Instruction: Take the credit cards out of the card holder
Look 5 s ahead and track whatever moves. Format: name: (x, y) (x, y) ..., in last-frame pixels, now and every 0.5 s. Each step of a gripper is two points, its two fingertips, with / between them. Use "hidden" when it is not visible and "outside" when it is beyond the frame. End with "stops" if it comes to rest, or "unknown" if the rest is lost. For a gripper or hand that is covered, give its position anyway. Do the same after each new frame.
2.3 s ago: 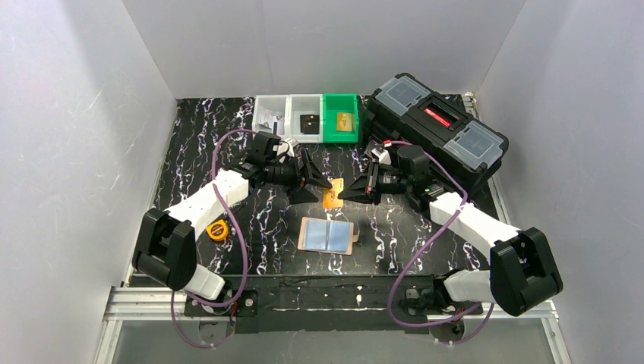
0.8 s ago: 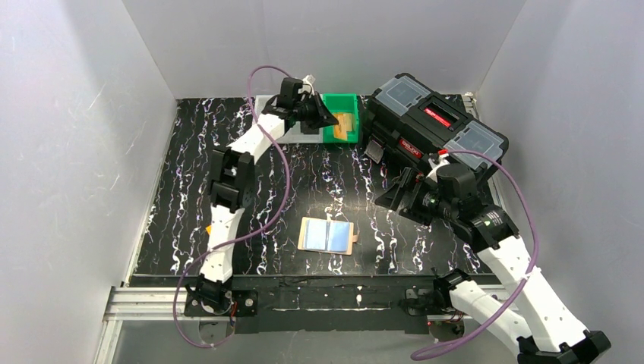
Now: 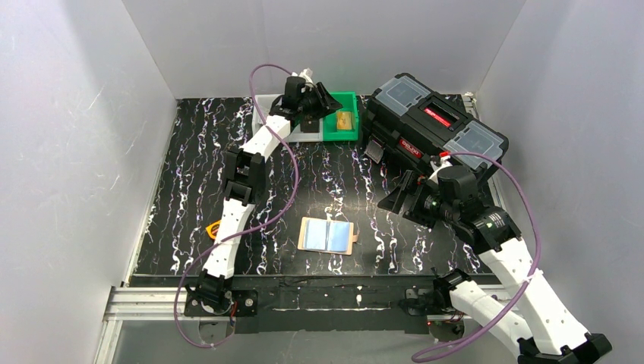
robot's left gripper: (336, 109)/(341, 105) (331, 108)/(342, 101) (312, 141)/(326, 133) (284, 190)/(301, 183) (273, 225)/(290, 218) (274, 226)/(291, 219) (276, 227)/(291, 220) (282, 231)/(294, 225) (298, 236)/(306, 233) (304, 240)/(309, 238) (308, 240)/(308, 240)
robot's right gripper: (380, 203)/(403, 213) (377, 205)/(400, 215) (367, 204)/(391, 214) (337, 219)/(362, 226) (310, 228)/(331, 231) (309, 235)/(330, 236) (310, 238)/(328, 236) (319, 238)/(322, 238) stops

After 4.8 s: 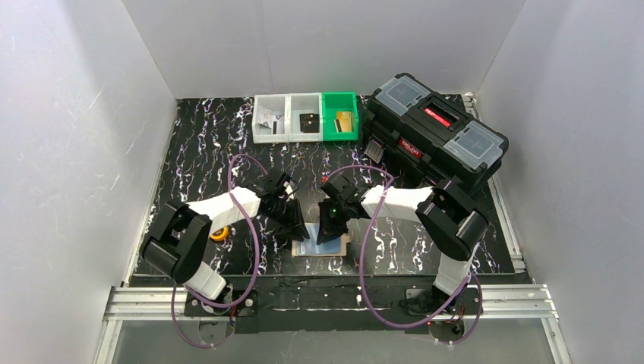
robot's left gripper: (305, 240)/(309, 238) (309, 239)/(309, 239) (309, 239)/(309, 238) (312, 236)/(319, 232) (326, 233)/(335, 230) (333, 238)/(342, 235) (320, 222)/(328, 219) (300, 232)/(302, 231) (301, 239)/(302, 239) stops
robot's right gripper: (317, 242)/(318, 242) (316, 241)/(321, 241) (316, 227)/(329, 227) (325, 224)/(338, 224) (333, 222)/(346, 222) (342, 226)/(355, 227) (335, 222)/(347, 224) (316, 228)/(325, 230) (313, 233)/(321, 235) (315, 240)/(322, 242) (316, 242)/(319, 243)

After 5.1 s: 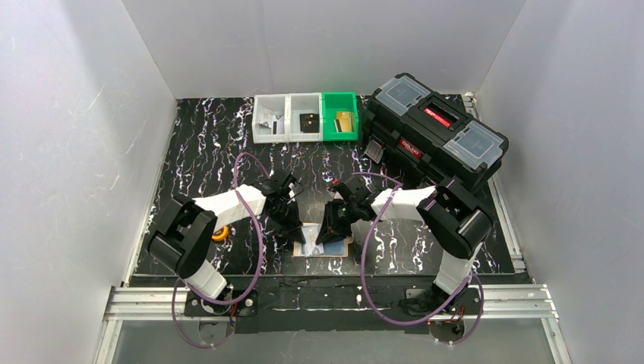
white credit card: (313, 239) (314, 239) (314, 239) (315, 239) (316, 239) (318, 239) (325, 239) (331, 238) (335, 230) (336, 211) (327, 197)
robot's left gripper: (305, 242)/(305, 242) (304, 242)/(304, 242) (304, 242)/(304, 242) (304, 241)/(304, 241) (304, 242)/(304, 242) (305, 242)/(305, 242) (305, 242)/(305, 242) (305, 242)/(305, 242) (304, 240)/(304, 240) (302, 216)/(317, 210) (308, 199)/(321, 188)
robot's right gripper: (315, 242)/(319, 243) (319, 243)/(322, 244) (318, 242)/(320, 243) (323, 242)/(323, 242) (326, 238)/(329, 240) (320, 239)/(324, 241) (320, 240)/(321, 240) (330, 238)/(330, 238) (336, 233)/(337, 233) (339, 224)/(339, 224) (338, 206)/(338, 206)

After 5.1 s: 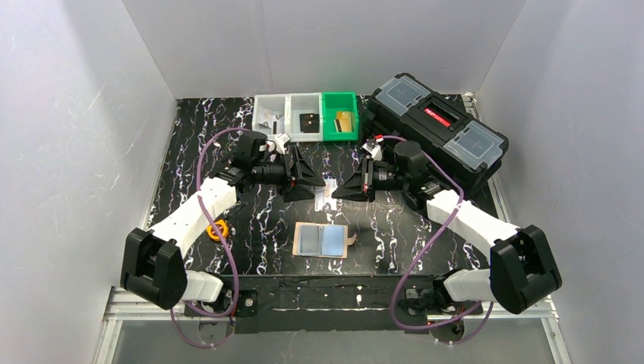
white credit card: (326, 195) (324, 192) (320, 192) (295, 158) (264, 122) (268, 122) stops
robot's left gripper: (315, 195)/(324, 184) (322, 188)/(323, 185) (319, 186)/(319, 186) (286, 139)/(286, 139) (267, 114)/(267, 114) (273, 115)/(273, 115) (268, 113)/(281, 108) (260, 112)/(275, 106) (268, 168)/(283, 163) (271, 219)/(285, 215) (270, 228)/(284, 224)
robot's right gripper: (332, 194)/(332, 194) (330, 192)/(330, 192) (329, 184)/(340, 198) (343, 191)/(360, 202) (349, 199)/(368, 209) (350, 201)/(370, 211) (349, 199)/(370, 210) (350, 201)/(373, 211) (343, 206)/(367, 215) (317, 224)/(342, 229) (303, 235)/(323, 235)

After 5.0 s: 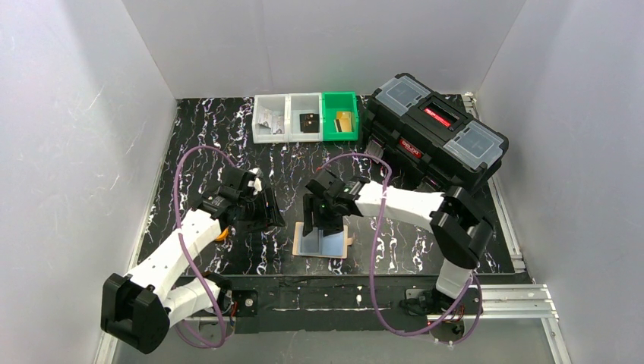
robot's left gripper: (270, 228)/(284, 224) (270, 228)/(284, 224) (272, 229)/(284, 225) (280, 231)/(287, 229) (296, 238)/(302, 235) (303, 242)/(308, 241) (305, 242)/(305, 242) (309, 238)/(312, 237) (321, 235)/(330, 232) (322, 233)/(336, 229) (300, 227)/(311, 223)
robot's right gripper: (303, 233)/(323, 233) (306, 241)/(325, 240) (308, 243)/(320, 241) (315, 243)/(316, 243) (315, 243)/(315, 243) (314, 244)/(314, 244) (310, 240)/(319, 240) (320, 222)/(333, 223) (339, 228)/(353, 229) (342, 229)/(356, 230) (328, 231)/(341, 232)

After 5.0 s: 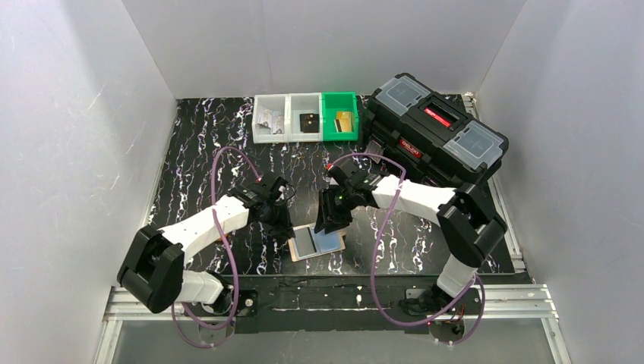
robot's left gripper: (292, 237)/(294, 236) (297, 240)/(297, 240) (299, 241)/(299, 241) (303, 241)/(303, 241) (304, 240)/(304, 240) (292, 242)/(293, 242) (294, 245)/(294, 245) stops
robot's right gripper: (314, 230)/(324, 231) (308, 233)/(316, 234) (309, 240)/(317, 241) (310, 242)/(314, 244) (312, 244)/(312, 244) (311, 244)/(311, 244) (310, 243)/(312, 245) (311, 244)/(311, 244) (315, 243)/(316, 243) stops

